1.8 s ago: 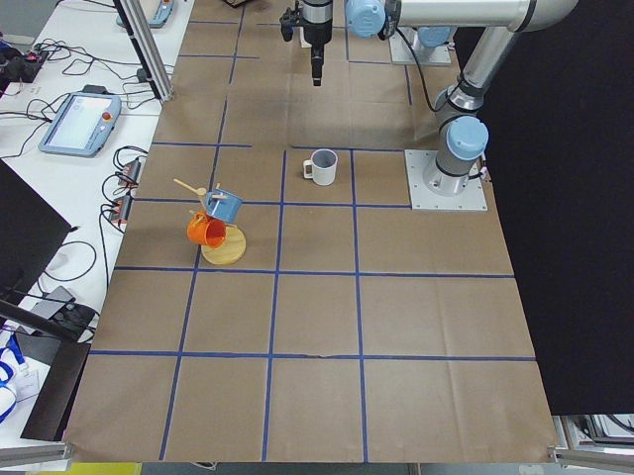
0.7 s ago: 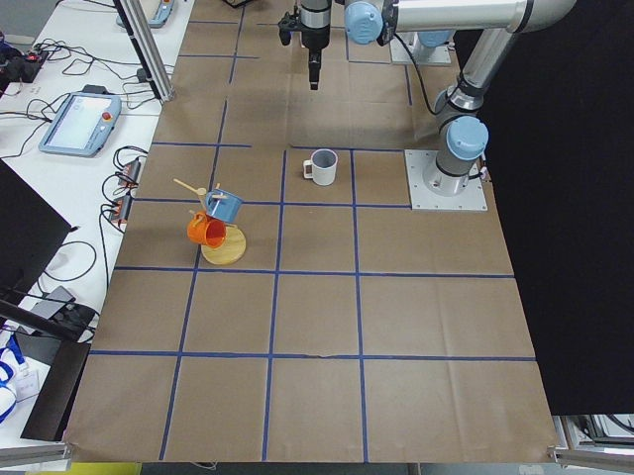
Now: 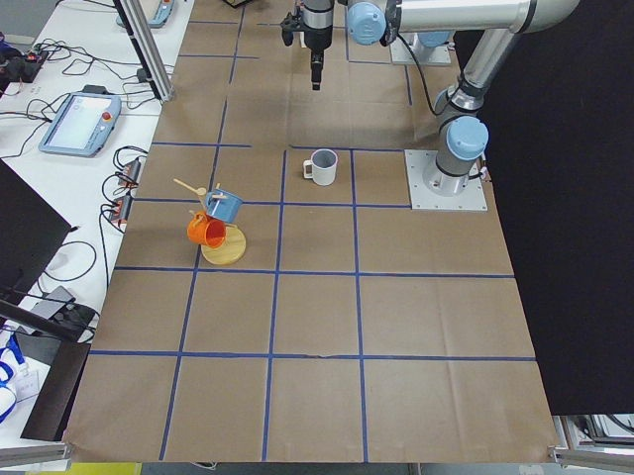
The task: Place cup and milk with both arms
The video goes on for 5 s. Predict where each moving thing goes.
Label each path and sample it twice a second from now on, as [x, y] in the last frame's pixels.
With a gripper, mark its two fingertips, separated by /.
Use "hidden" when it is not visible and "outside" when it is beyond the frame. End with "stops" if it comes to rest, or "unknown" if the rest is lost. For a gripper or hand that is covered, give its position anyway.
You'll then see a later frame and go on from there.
white mug: [322, 167] [322, 167] [322, 167] [322, 167] [322, 167] [322, 167] [322, 167] [307, 150] [290, 131] [274, 112] [262, 100]
right gripper: [316, 90]/[316, 81] [318, 105]/[318, 95] [320, 120]/[320, 109] [321, 146]/[321, 134] [322, 175]/[322, 163] [323, 187]/[323, 175] [322, 188]/[322, 176] [306, 165]/[307, 155] [289, 142]/[290, 132] [273, 118]/[274, 109] [260, 104]/[261, 96]

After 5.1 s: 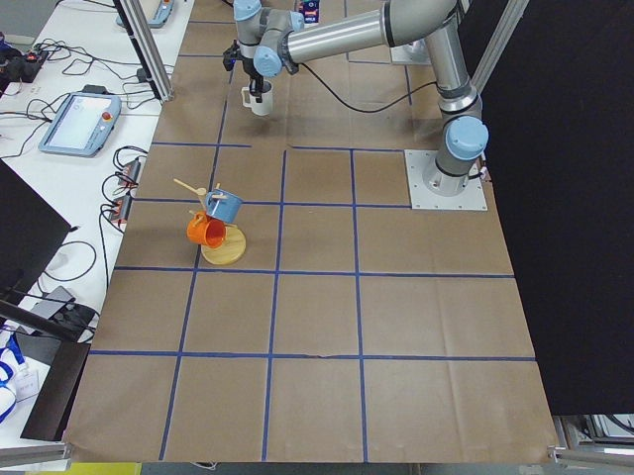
blue and white milk carton: [309, 22] [309, 22] [309, 22] [309, 22] [309, 22] [309, 22] [309, 22] [309, 22] [307, 20] [305, 19] [292, 28]
right gripper: [258, 102]/[259, 94] [258, 100]/[259, 92] [263, 91]/[264, 83] [271, 78]/[272, 69] [281, 67]/[281, 58] [296, 70]/[296, 61] [311, 73]/[311, 64] [325, 75]/[325, 67] stops

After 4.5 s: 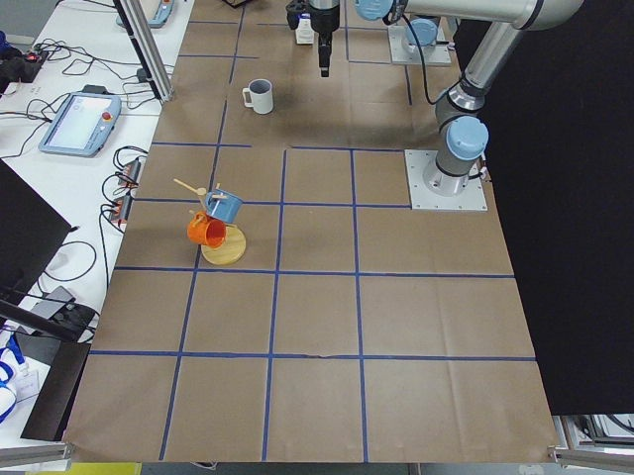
blue and white milk carton: [305, 19] [291, 29] [276, 38] [262, 48] [260, 57] [259, 63] [256, 66] stops
left gripper: outside outside outside [255, 36]/[257, 30] [252, 46]/[256, 40] [251, 49]/[257, 42] [254, 38]/[260, 27] [256, 32]/[262, 18] outside outside outside

